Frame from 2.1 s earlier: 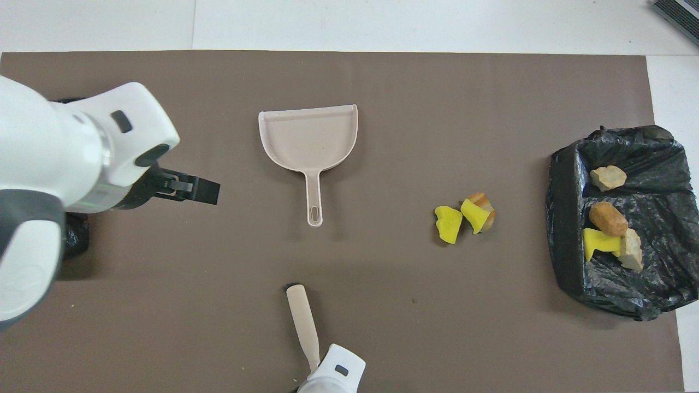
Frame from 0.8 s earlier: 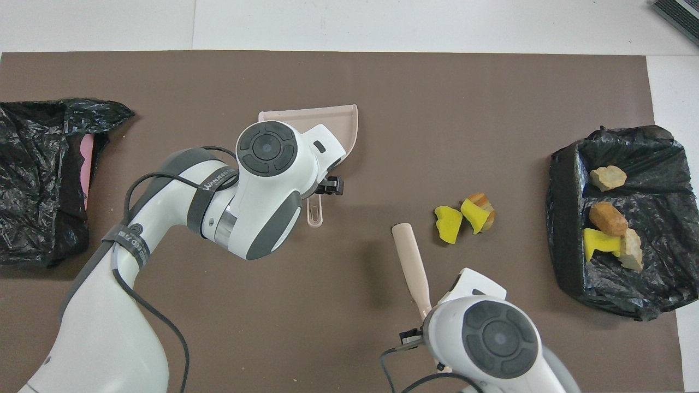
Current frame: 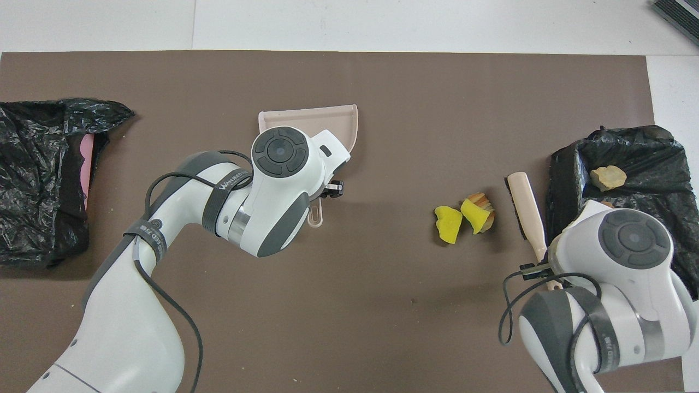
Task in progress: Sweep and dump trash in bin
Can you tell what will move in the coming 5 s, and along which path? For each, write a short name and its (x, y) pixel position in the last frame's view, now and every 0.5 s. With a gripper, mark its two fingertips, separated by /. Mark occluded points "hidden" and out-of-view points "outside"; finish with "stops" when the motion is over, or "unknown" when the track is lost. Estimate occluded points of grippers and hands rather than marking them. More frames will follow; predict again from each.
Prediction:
beige dustpan: (310, 151) (316, 147) (319, 172) (311, 210) (313, 231) (313, 237) (313, 242) (313, 244) (294, 225) (216, 207) (101, 191)
beige hand brush: (533, 227) (515, 234) (481, 240) (499, 237) (495, 245) (446, 254) (390, 264) (369, 269) (389, 291) (387, 322) (378, 334)
yellow sponge piece: (448, 224) (448, 224) (432, 235) (429, 237) (429, 237) (394, 250) (354, 265) (336, 270) (311, 253) (233, 239) (126, 225)
yellow and green sponge piece: (474, 216) (474, 216) (444, 220) (440, 221) (440, 221) hidden hidden (320, 243) (297, 227) (218, 212) (101, 198)
striped bread piece: (481, 211) (481, 211) (452, 215) (448, 216) (448, 216) (403, 223) (353, 230) (333, 234) (314, 217) (242, 200) (131, 184)
robot's left gripper: (325, 192)/(300, 190) (318, 185)/(304, 184) (293, 212)/(280, 204) (268, 236)/(261, 223) (262, 255)/(258, 240) (265, 258)/(262, 244) (263, 262)/(260, 247) (263, 259)/(261, 244) (239, 235)/(238, 220) (149, 210)/(150, 194) (15, 207)/(14, 189)
robot's right gripper: (552, 267)/(539, 269) (535, 272)/(523, 275) (492, 281)/(480, 283) (514, 281)/(501, 282) (515, 288)/(503, 290) (489, 286)/(477, 288) (406, 303)/(395, 306) (377, 309)/(365, 311) (406, 331)/(392, 331) (397, 371)/(383, 371) (384, 382)/(372, 383)

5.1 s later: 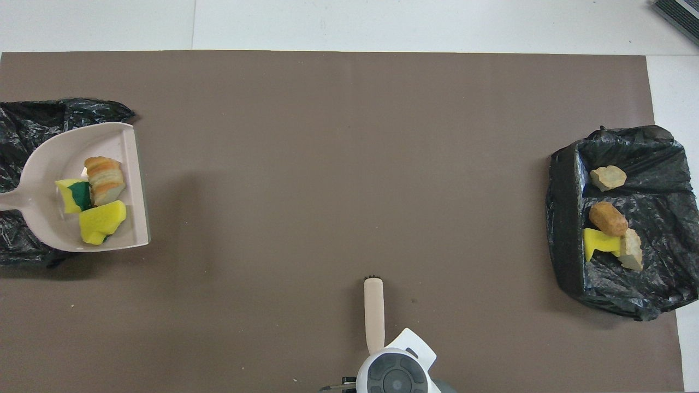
beige dustpan: (74, 188) (34, 190) (0, 191) hidden hidden hidden (10, 181) (71, 152) (194, 155) (276, 158) (343, 163)
yellow sponge piece: (102, 222) hidden hidden hidden hidden (0, 240) stops
yellow and green sponge piece: (74, 195) hidden hidden hidden hidden (31, 213) (38, 202) (38, 202) hidden (38, 202) (38, 202)
striped bread piece: (105, 180) hidden hidden hidden hidden (9, 197) (8, 199) (7, 199) hidden (7, 199) (7, 199)
robot's left gripper: outside outside outside outside outside outside outside outside (161, 201)/(147, 193) (264, 213)/(249, 209) (350, 213)/(336, 212)
robot's right gripper: (384, 383)/(372, 383) (381, 380)/(369, 380) (393, 363)/(352, 364) (424, 289)/(379, 284) (446, 251)/(398, 245) (508, 215)/(456, 212) (637, 192)/(575, 189) outside/(649, 194) stops

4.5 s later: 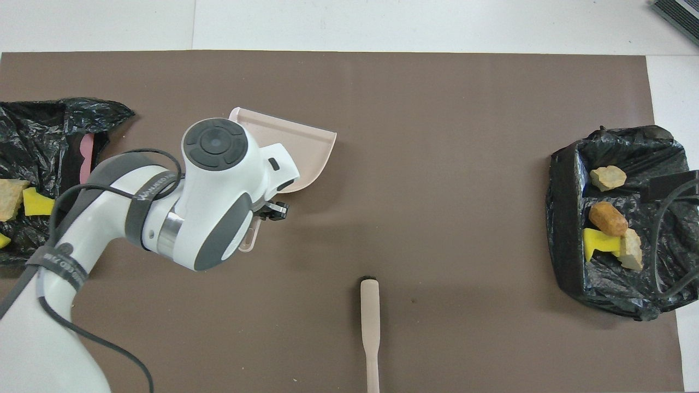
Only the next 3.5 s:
beige dustpan: (276, 158) (343, 163) (360, 163) stops
robot's left gripper: (264, 213)/(249, 209) (350, 213)/(336, 212) (368, 206)/(355, 207) (376, 207)/(345, 207) (341, 186)/(297, 190) (233, 181)/(179, 178) (98, 208)/(29, 197) (76, 199)/(7, 191)

